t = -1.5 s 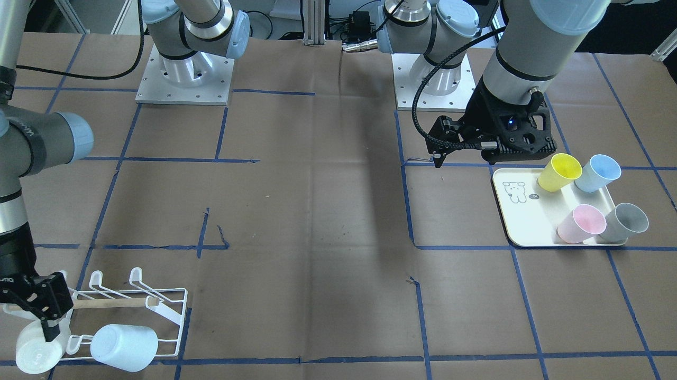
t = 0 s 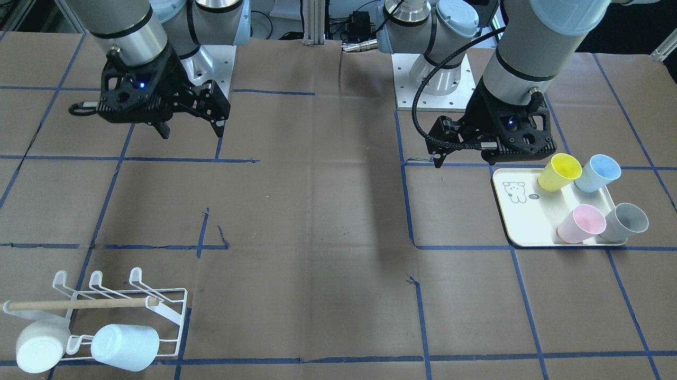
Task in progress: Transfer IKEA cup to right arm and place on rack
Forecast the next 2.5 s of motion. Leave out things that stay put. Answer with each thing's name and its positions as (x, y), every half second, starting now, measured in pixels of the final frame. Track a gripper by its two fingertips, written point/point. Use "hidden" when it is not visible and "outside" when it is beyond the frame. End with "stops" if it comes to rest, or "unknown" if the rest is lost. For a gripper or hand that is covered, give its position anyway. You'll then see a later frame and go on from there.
robot's right gripper: (219, 135)/(170, 137) (212, 109)/(162, 109) (211, 114)/(161, 113) stops

